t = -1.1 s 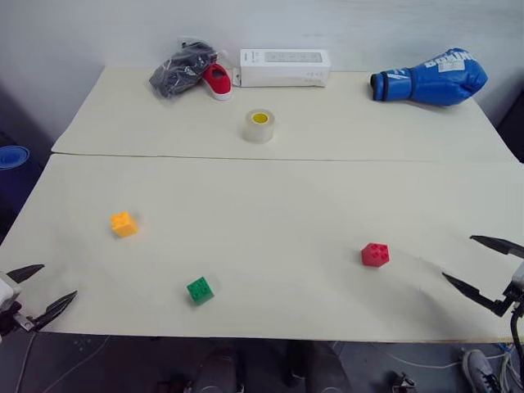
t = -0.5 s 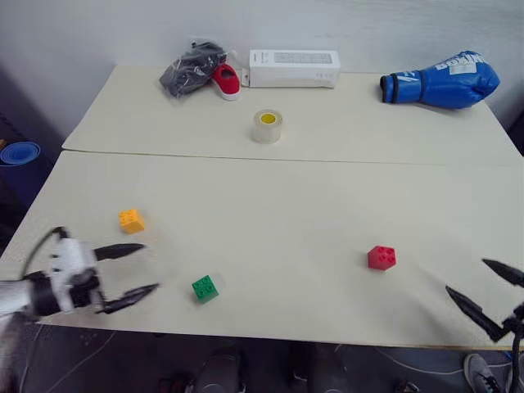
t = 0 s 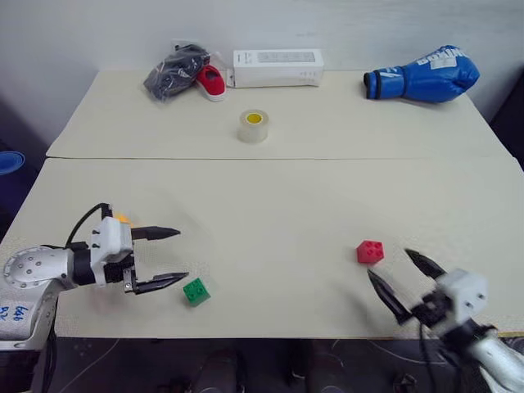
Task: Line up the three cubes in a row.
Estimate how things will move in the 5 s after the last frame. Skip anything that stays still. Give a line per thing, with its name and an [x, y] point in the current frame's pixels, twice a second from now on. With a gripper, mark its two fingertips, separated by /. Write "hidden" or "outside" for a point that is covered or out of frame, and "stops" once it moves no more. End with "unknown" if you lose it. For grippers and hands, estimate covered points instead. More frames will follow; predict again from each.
red toy block: [370, 252] [370, 252] [358, 252] [335, 247] [312, 242] [310, 242] [313, 242] stops
green toy block: [196, 292] [196, 292] [196, 293] [194, 294] [192, 295] [192, 295] [195, 293] [196, 284] [250, 247] [262, 242] [262, 240]
left gripper: [181, 233]/[189, 273] [185, 240]/[193, 282] [183, 238]/[193, 280] [178, 239]/[191, 279] [174, 239]/[189, 278] [80, 289]/[105, 318] [164, 276]/[184, 310] [192, 279]/[205, 293] [252, 239]/[254, 259] [208, 240]/[220, 259] [132, 245]/[159, 262]
right gripper: [404, 249]/[368, 269] [388, 231]/[349, 234] [359, 234]/[343, 240] [326, 228]/[320, 246] [294, 222]/[296, 252] [345, 221]/[347, 264] [343, 238]/[348, 287] [344, 238]/[344, 286] [367, 238]/[358, 283] [361, 236]/[350, 281] [350, 235]/[338, 281]

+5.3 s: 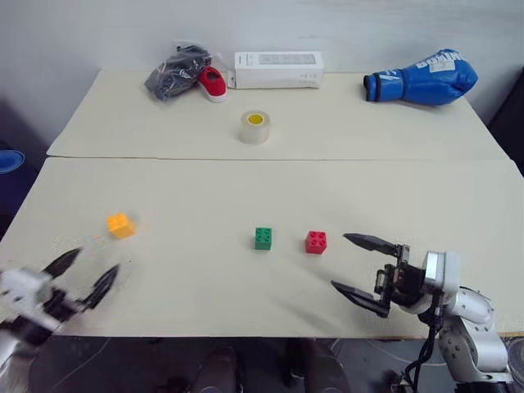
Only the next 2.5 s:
yellow toy block: [120, 225] [122, 224] [119, 224] [149, 220] [194, 230] [212, 237]
left gripper: [82, 248]/[119, 264] [69, 240]/[109, 237] [96, 220]/[126, 214] [150, 212]/[163, 219] [210, 224]/[209, 242] [227, 232]/[225, 248]
right gripper: [343, 235]/[331, 281] [339, 251]/[331, 299] [337, 254]/[329, 301] [339, 249]/[329, 296] [346, 244]/[333, 290] [354, 242]/[337, 287]

